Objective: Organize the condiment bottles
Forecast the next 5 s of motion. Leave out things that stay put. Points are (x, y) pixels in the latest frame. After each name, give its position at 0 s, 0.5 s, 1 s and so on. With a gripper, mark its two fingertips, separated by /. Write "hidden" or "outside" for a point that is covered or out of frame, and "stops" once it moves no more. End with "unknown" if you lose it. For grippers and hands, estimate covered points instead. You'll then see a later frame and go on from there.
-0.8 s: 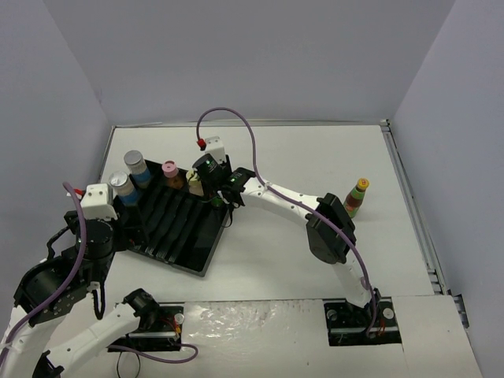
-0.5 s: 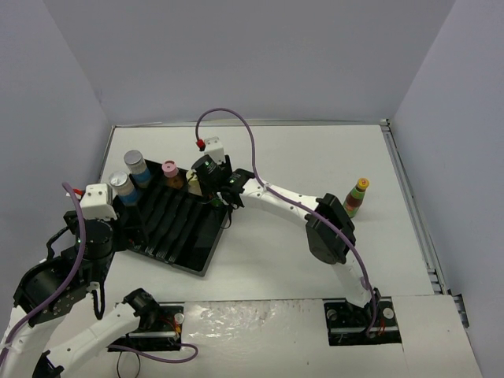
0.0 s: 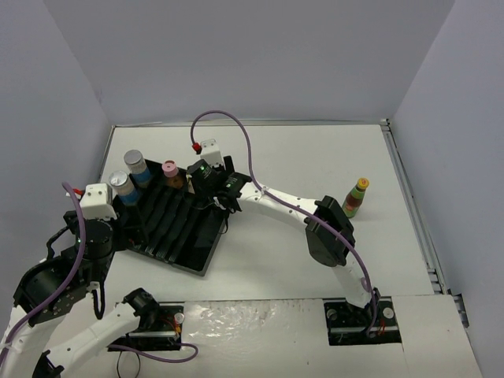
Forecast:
yellow-capped red sauce bottle: (355, 198) (355, 198) (355, 198) (355, 198) (355, 198) (355, 198) (355, 198) (355, 198) (347, 199) (302, 196) hidden
robot's right gripper: (204, 185)/(224, 179) (220, 171)/(245, 166) (310, 166)/(335, 173) (341, 161)/(365, 173) (351, 171)/(374, 184) (351, 180)/(373, 194) (352, 184)/(372, 198) (355, 187)/(366, 194) (354, 187)/(362, 192) (300, 178)/(310, 180) (230, 193)/(241, 191)

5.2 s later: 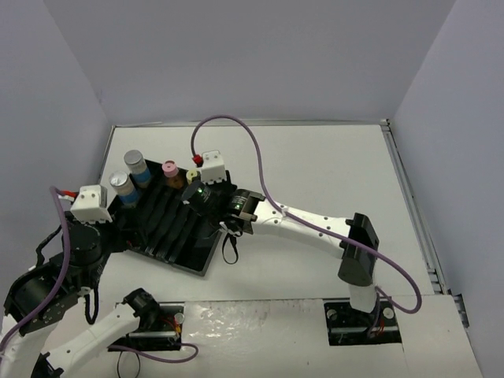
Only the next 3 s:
robot's left gripper: (110, 220)/(145, 217) (99, 224)/(135, 220) (95, 226)/(131, 222) stops
robot's right gripper: (208, 195)/(219, 193) (191, 204)/(202, 201) (194, 212)/(204, 209) (192, 213)/(202, 210) (185, 217)/(206, 211) (181, 214)/(212, 205) (239, 179)/(273, 176)

